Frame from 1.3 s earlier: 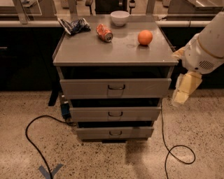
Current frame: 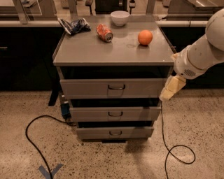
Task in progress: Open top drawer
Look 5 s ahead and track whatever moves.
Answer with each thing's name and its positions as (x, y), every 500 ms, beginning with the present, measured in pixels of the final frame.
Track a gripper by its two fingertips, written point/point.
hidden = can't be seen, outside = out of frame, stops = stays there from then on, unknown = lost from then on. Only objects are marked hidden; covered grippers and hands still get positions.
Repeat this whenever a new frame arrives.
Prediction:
grey drawer with metal handle: (115, 73) (115, 73) (115, 73) (115, 73) (115, 73) (115, 73) (115, 73) (115, 73) (116, 74) (116, 75) (116, 77)
robot gripper with yellow fingers: (171, 57)/(162, 99) (163, 59)/(155, 99) (158, 64)/(149, 102) (154, 69)/(146, 105) (150, 71)/(143, 106) (144, 70)/(138, 105) (135, 69)/(130, 102) (130, 70)/(126, 101) (132, 74)/(127, 104) (134, 79)/(129, 108) (133, 82)/(129, 111)

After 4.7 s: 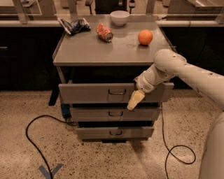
grey drawer with metal handle: (116, 76) (116, 78) (116, 79) (116, 85) (117, 87) (117, 92) (117, 94) (117, 96) (118, 99) (118, 102) (118, 103)
robot gripper with yellow fingers: (134, 80)/(129, 109) (133, 83)/(129, 112) (132, 86)/(127, 116) (134, 94)/(128, 124) (135, 97)/(128, 129) (136, 101)/(129, 133) (137, 102)/(130, 134) (143, 108)/(134, 142) (149, 115)/(138, 151) (152, 120)/(140, 157) (150, 122)/(138, 161)

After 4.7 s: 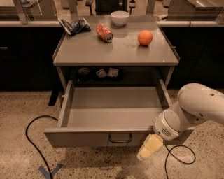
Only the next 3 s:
grey drawer with metal handle: (118, 103) (118, 104) (118, 108) (118, 113) (119, 115) (119, 118) (119, 118)
robot gripper with yellow fingers: (153, 121)/(140, 158) (150, 124)/(139, 163) (149, 128)/(140, 169) (151, 137)/(144, 176) (150, 141)/(143, 178) (149, 144)/(145, 178) (149, 145)/(147, 178)

